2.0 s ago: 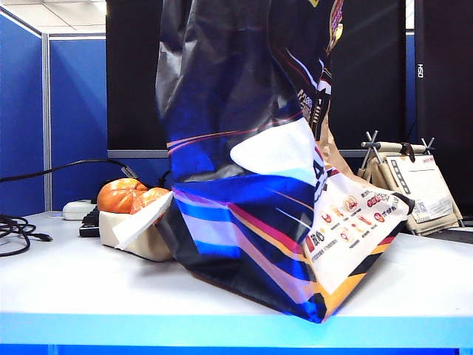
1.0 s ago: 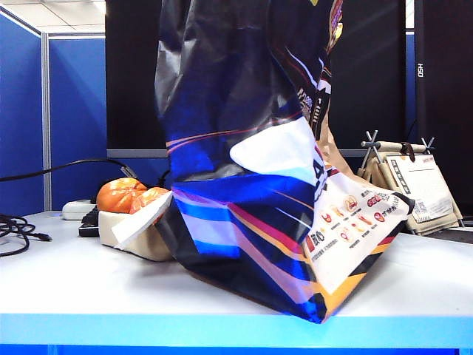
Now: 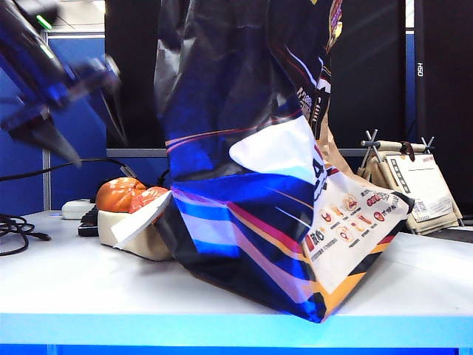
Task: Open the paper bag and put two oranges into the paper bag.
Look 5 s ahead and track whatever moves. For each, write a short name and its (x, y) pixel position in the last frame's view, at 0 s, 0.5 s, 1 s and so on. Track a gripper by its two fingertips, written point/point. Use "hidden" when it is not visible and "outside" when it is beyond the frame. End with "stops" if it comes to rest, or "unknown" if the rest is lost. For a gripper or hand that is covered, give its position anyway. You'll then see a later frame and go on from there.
dark printed paper bag: (262, 155) (262, 155) (262, 155) (262, 155) (262, 155) (263, 155) (265, 155) (300, 146) (335, 138) (343, 144) (355, 144)
orange: (122, 200) (122, 200) (124, 199) (136, 194) (146, 184) (153, 95) (161, 6) hidden hidden hidden hidden
robot's left gripper: (81, 165)/(124, 147) (97, 173)/(139, 161) (105, 199)/(147, 189) (116, 198)/(156, 188) (130, 190)/(159, 180) (142, 96)/(168, 82) (170, 8)/outside outside outside (265, 6)/outside (263, 14)/outside

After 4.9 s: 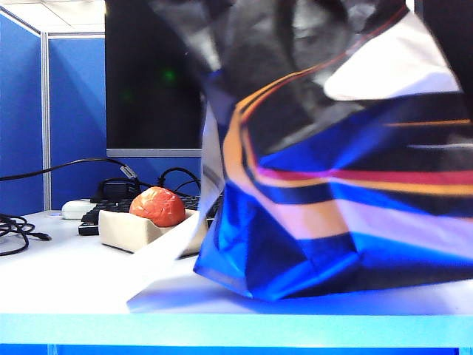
dark printed paper bag: (344, 145) (386, 141) (379, 139) (377, 142) (376, 141) (375, 141) (375, 141) (374, 141) (370, 137) stops
orange: (157, 211) (157, 211) (157, 211) (157, 211) (157, 211) (157, 211) (162, 211) (167, 214) (166, 206) (181, 115) hidden
cream fabric tray: (153, 234) (153, 234) (153, 234) (153, 234) (153, 234) (153, 234) (159, 234) (164, 234) stops
robot's left gripper: (262, 16)/outside outside (158, 39)/(197, 16) (145, 131)/(185, 125) (141, 154)/(182, 153) (143, 192)/(184, 194) (145, 206)/(187, 208) (152, 219)/(181, 221) (151, 212)/(178, 214) (166, 104)/(194, 102) outside

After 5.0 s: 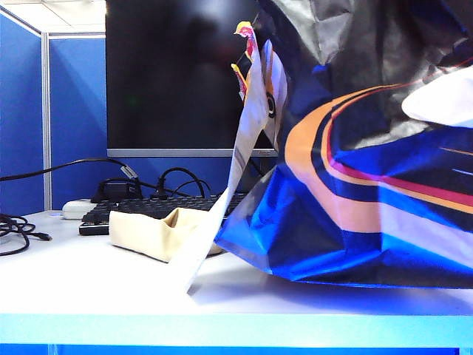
dark printed paper bag: (370, 137) (368, 136) (364, 137) (358, 143) (364, 150) (369, 154) (375, 156) (385, 156) stops
robot's left gripper: outside outside (295, 6)/outside (273, 5)/outside outside outside outside outside outside outside outside

